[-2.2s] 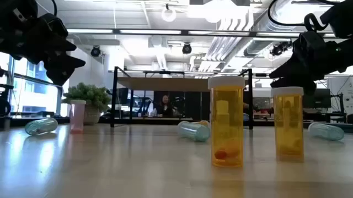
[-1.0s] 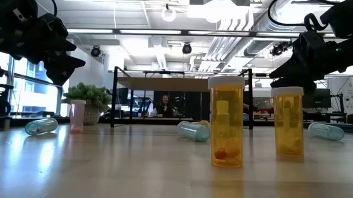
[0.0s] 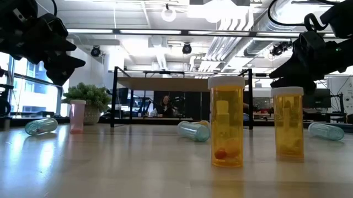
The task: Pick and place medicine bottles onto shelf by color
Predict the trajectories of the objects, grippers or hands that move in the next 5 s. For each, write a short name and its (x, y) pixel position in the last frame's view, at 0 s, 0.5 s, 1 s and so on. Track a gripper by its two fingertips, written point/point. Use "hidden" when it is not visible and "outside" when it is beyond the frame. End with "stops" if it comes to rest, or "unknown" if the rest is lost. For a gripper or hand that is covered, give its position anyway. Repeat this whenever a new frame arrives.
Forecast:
robot's left gripper: (84, 64)/(75, 50) (84, 64)/(75, 50) (84, 64)/(75, 50) (84, 64)/(75, 50) (84, 64)/(75, 50) (84, 64)/(75, 50) (84, 64)/(75, 50) (84, 64)/(75, 50) (88, 59)/(81, 46) (91, 61)/(85, 50) (97, 49)/(92, 40)

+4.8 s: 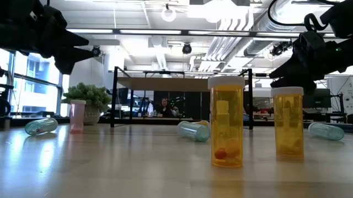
pink pill bottle: (77, 117) (77, 117) (77, 117) (77, 117) (77, 117) (78, 117) (84, 112) (99, 101) (135, 53) (135, 33) (140, 55)
robot's left gripper: (95, 55)/(89, 44) (96, 51)/(91, 44) (89, 85)/(82, 80) (85, 97)/(78, 93) (84, 106)/(77, 102) (86, 115)/(79, 112) (84, 116)/(80, 115) (105, 100)/(103, 99) (137, 53)/(139, 52) (135, 33)/(138, 33) (143, 58)/(146, 58)

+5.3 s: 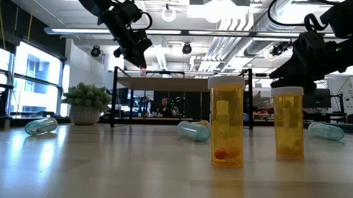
pink pill bottle: (142, 68) (142, 72) (142, 75) (142, 78) stops
robot's left gripper: (142, 68)/(145, 68) (142, 76)/(145, 76) (141, 77)/(144, 77) (141, 77)/(146, 76) (142, 68)/(147, 68) (138, 50)/(142, 48) (134, 55)/(136, 52) (129, 55)/(128, 48) (124, 42)/(120, 31) (118, 37)/(115, 25) (118, 37)/(116, 25)
robot's right gripper: (269, 78)/(270, 87) (269, 78)/(270, 86) (269, 78)/(270, 86) (269, 78)/(270, 86) (269, 78)/(270, 87) (269, 78)/(270, 87) (269, 78)/(270, 86) (269, 78)/(270, 87) (269, 78)/(270, 86) (264, 61)/(264, 71) (265, 29)/(262, 41)

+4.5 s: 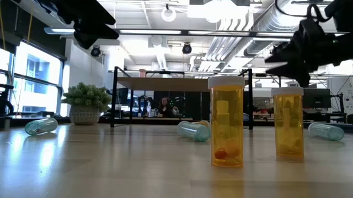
clear bottle with white cap: (223, 121) (223, 121) (223, 121) (223, 121) (223, 121) (223, 121) (223, 121) (223, 121) (221, 113) (214, 74) (212, 51)
robot's right gripper: (264, 61)/(264, 71) (265, 29)/(262, 41) (263, 20)/(258, 33) (248, 36)/(243, 46) (233, 64)/(229, 71) (223, 83)/(216, 88) (219, 103)/(213, 105) (220, 108)/(215, 110) (219, 108)/(216, 109) (211, 64)/(210, 68) (209, 39)/(211, 42)

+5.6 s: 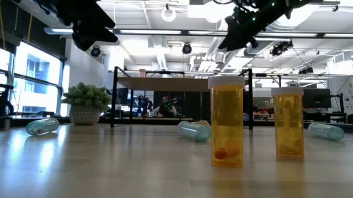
clear bottle with white cap: (221, 52) (222, 58) (223, 64) (221, 76) (220, 80) stops
robot's left gripper: (117, 40)/(114, 28) (118, 40)/(115, 29) (118, 40)/(115, 29) (118, 40)/(116, 29) (118, 40)/(116, 29) (118, 40)/(115, 29) (117, 41)/(114, 30) (102, 48)/(96, 36) (73, 39)/(59, 22) (81, 47)/(72, 35) (66, 75)/(71, 65)
robot's right gripper: (220, 50)/(223, 52) (221, 66)/(225, 68) (219, 62)/(223, 64) (218, 73)/(223, 75) (217, 75)/(222, 76) (216, 74)/(223, 76) (218, 61)/(224, 65) (220, 48)/(226, 52) (217, 39)/(222, 46) (214, 25)/(218, 35) (216, 25)/(220, 35)

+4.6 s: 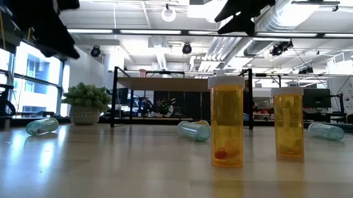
light blue pill bottle: (42, 127) (42, 127) (42, 127) (39, 126) (36, 126) (34, 125) (41, 122) (73, 104) (129, 67) (156, 34) (161, 23)
robot's left gripper: (79, 58)/(74, 47) (63, 77)/(68, 66) (50, 96)/(58, 89) (41, 111)/(52, 108) (32, 123)/(44, 122) (17, 133)/(28, 134) (22, 133)/(27, 133) (68, 112)/(72, 111) (131, 76)/(134, 72) (159, 44)/(160, 41) (163, 33)/(164, 30)
robot's right gripper: (215, 22)/(218, 33) (218, 26)/(221, 36) (221, 31)/(224, 40) (222, 31)/(225, 41) (222, 31)/(225, 41) (222, 31)/(225, 40) (221, 31)/(225, 41) (216, 24)/(220, 35) (205, 13)/(208, 24) (185, 5)/(186, 17) (167, 2)/(168, 12)

